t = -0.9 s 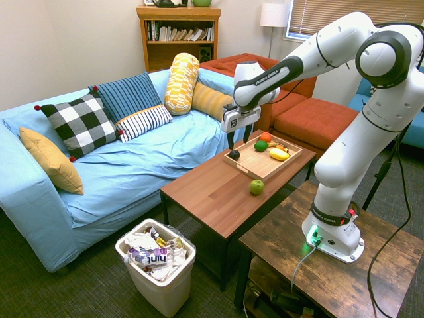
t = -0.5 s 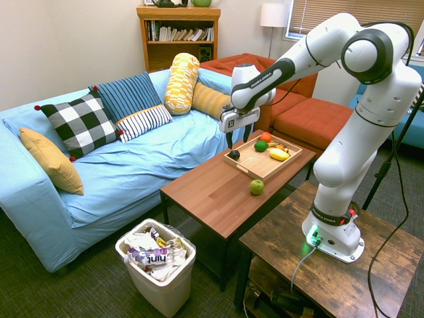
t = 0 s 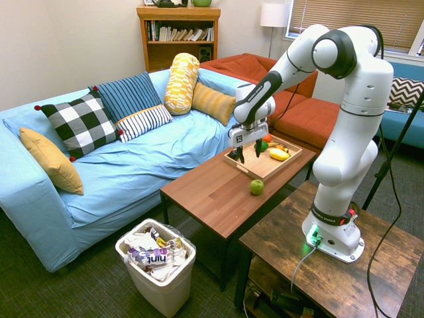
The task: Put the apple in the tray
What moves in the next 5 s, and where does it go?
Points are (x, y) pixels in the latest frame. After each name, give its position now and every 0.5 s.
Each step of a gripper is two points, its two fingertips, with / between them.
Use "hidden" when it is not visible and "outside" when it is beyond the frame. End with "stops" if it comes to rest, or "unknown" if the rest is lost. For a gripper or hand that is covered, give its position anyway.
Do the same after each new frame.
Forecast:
green apple: (257, 187) (257, 187) (257, 187) (257, 187) (256, 185) (252, 175) (252, 155) (260, 149) (259, 154) (259, 158) (258, 158)
robot gripper: (242, 163)/(258, 156) (247, 178)/(261, 172) (249, 185)/(264, 178) (251, 189)/(264, 182) (250, 188)/(263, 182) (246, 178)/(258, 173) (247, 157)/(259, 153) (254, 151)/(266, 148) (254, 156)/(266, 154) (253, 159)/(265, 157) (253, 160)/(265, 158)

